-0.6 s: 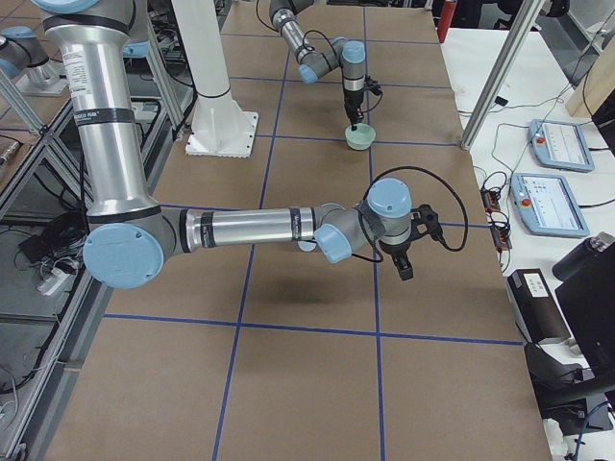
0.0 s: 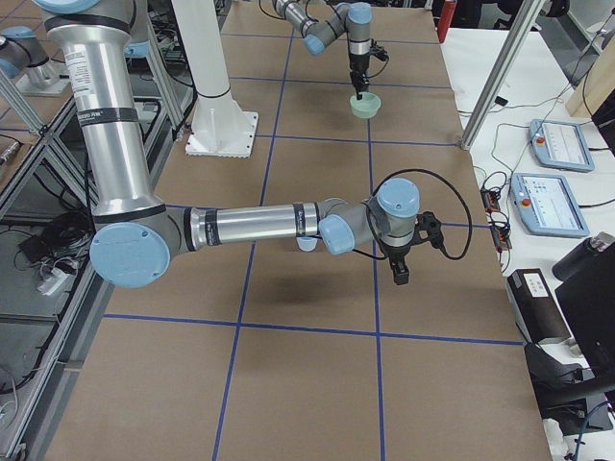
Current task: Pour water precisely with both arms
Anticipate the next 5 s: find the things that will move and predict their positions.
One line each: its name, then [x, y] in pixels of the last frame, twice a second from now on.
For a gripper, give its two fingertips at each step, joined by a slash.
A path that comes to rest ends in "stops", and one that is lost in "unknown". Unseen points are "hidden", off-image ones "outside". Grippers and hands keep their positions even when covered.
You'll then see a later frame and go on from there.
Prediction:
light green bowl: [365, 106] [353, 84] [341, 63] [336, 52] stops
robot's left gripper: [357, 98]/[357, 99] [345, 61]/[345, 62] [335, 49]/[335, 50] [330, 48]/[330, 48] [335, 41]/[335, 41] [336, 43]/[336, 44] [339, 35]/[339, 41] [351, 19]/[349, 27] outside outside outside
robot's right gripper: [388, 251]/[397, 280] [375, 266]/[385, 295] [371, 269]/[380, 300] [373, 268]/[381, 298] [374, 267]/[382, 297] [374, 267]/[383, 297] [374, 265]/[384, 296] [370, 268]/[380, 298] [371, 275]/[379, 306] [368, 278]/[373, 312] [365, 277]/[368, 312]

